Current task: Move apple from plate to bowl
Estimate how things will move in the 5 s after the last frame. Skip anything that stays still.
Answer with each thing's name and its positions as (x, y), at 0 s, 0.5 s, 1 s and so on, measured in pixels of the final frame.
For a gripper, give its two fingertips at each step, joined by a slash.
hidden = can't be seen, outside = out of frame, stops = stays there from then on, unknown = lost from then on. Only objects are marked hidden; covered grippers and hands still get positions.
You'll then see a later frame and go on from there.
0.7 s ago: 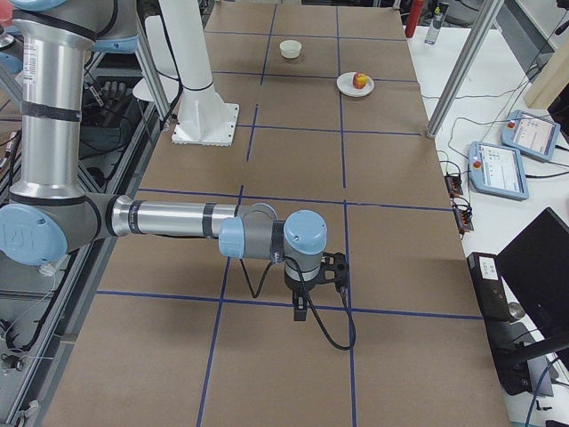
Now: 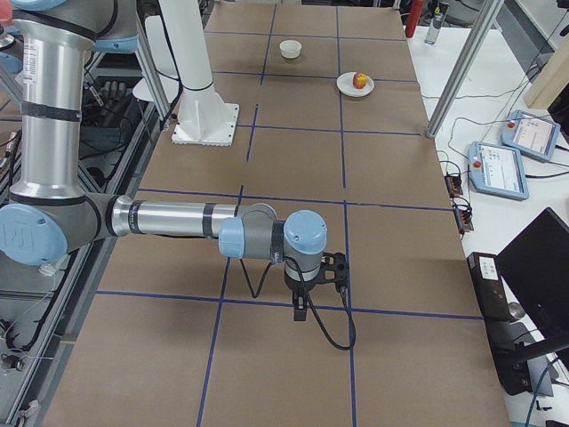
red and yellow apple: (360, 81) (360, 81) (360, 81) (360, 81) (360, 81) (360, 81) (360, 81) (361, 76) (363, 64) (352, 46) (327, 14)
right gripper: outside outside (358, 33)/(358, 28) (360, 43)/(359, 37) (362, 62)/(360, 56) (364, 80)/(361, 74) (361, 85)/(359, 78) (360, 82)/(359, 76) (362, 70)/(361, 64) (351, 52)/(350, 46) (324, 21)/(324, 16)

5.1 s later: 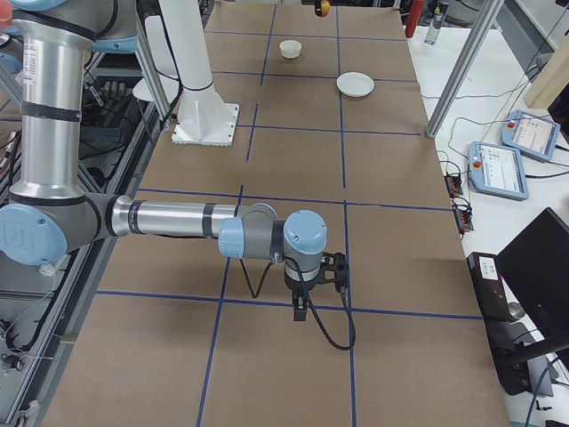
red and yellow apple: (322, 8) (311, 19) (300, 31) (294, 38) (292, 40) (290, 43) (288, 48) stops
right gripper: (318, 15)/(319, 10) (308, 26)/(308, 21) (297, 37)/(298, 31) (291, 43)/(292, 38) (290, 45)/(290, 40) (289, 47)/(290, 42) (289, 48)/(290, 43) (289, 41)/(291, 35) (292, 28)/(294, 23) (297, 16)/(298, 11) outside

